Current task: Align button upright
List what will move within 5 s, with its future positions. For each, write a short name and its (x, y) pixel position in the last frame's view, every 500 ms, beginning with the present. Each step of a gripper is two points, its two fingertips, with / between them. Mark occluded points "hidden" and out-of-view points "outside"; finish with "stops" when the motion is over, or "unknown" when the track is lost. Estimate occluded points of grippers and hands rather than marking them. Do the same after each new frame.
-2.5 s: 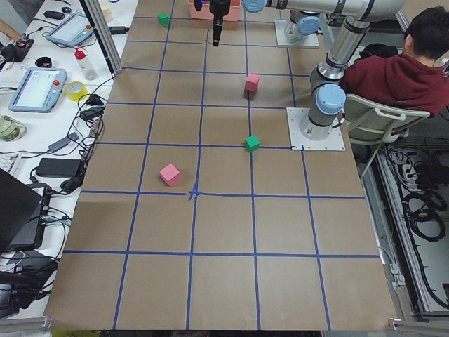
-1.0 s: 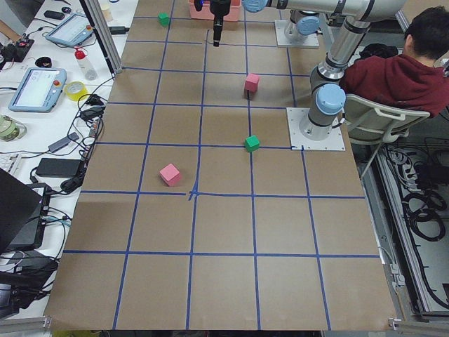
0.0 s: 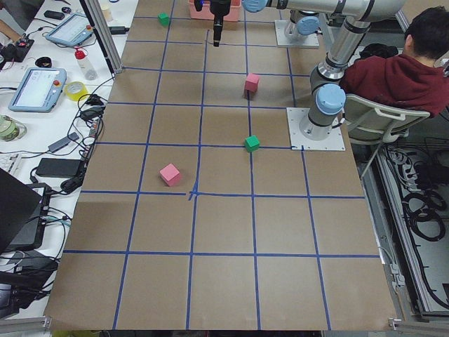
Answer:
robot's right gripper: outside outside outside outside outside (210, 0)/outside (210, 4)/outside (212, 7)/outside (214, 9)/(215, 1) (215, 10)/(216, 5) (215, 3)/outside

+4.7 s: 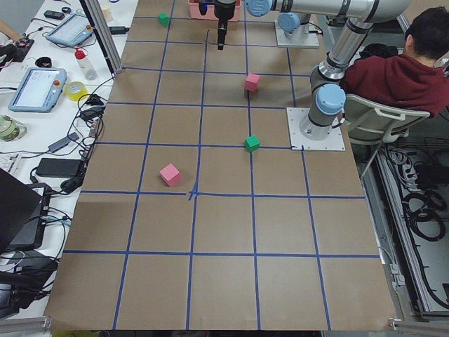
black push button with yellow cap: hidden hidden hidden hidden (189, 24) (188, 39) (187, 57) (186, 68) (186, 71) stops
robot's left gripper: (220, 50)/(222, 37) (220, 50)/(222, 37) (220, 51)/(222, 37) (220, 50)/(222, 37) (220, 50)/(222, 37) (219, 51)/(221, 37) (215, 51)/(217, 37) (214, 57)/(215, 44) (214, 59)/(214, 46) (213, 66)/(213, 52) (205, 72)/(206, 59)
robot's right gripper: (215, 9)/(216, 5) outside outside outside (189, 22)/(190, 18) (187, 43)/(188, 39) (184, 63)/(186, 59) (185, 73)/(187, 69) (184, 70)/(188, 62) (188, 49)/(193, 40) (196, 19)/(203, 11)

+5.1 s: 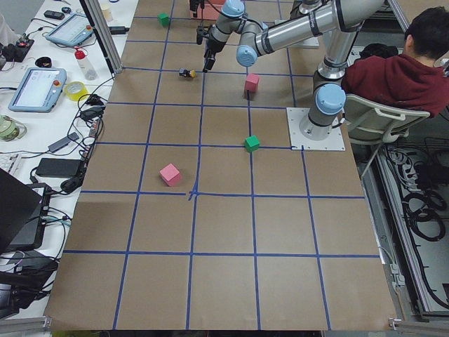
black push button with yellow cap: (187, 73) (187, 73) (187, 73) (187, 73) (186, 72) (184, 69) (181, 65) (185, 62) (196, 58) (201, 55) hidden
robot's left gripper: (204, 72)/(205, 59) (197, 76)/(199, 63) (194, 78)/(197, 66) (190, 79)/(195, 67) (190, 79)/(194, 69) (188, 75)/(190, 70) (182, 69)/(184, 64) (189, 65)/(188, 60) (201, 58)/(198, 53) (210, 50)/(205, 46) (208, 50)/(202, 48)
robot's right gripper: (198, 17)/(205, 9) (200, 9)/(208, 1) (200, 12)/(207, 4) (200, 8)/outside (204, 6)/outside (206, 9)/(208, 0) (206, 8)/outside (208, 10)/(211, 1) (213, 4)/outside outside outside

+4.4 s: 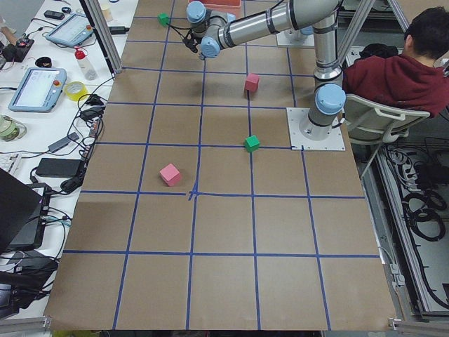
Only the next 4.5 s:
black push button with yellow cap: (201, 55) hidden hidden hidden hidden hidden hidden hidden hidden (204, 66)
robot's left gripper: (209, 52)/(204, 47) (209, 47)/(203, 45) (209, 57)/(203, 55) (208, 61)/(203, 60) (209, 62)/(204, 61) (209, 63)/(202, 61) (205, 69)/(191, 65) (201, 69)/(190, 59) (200, 64)/(199, 50) (201, 55)/(206, 43)

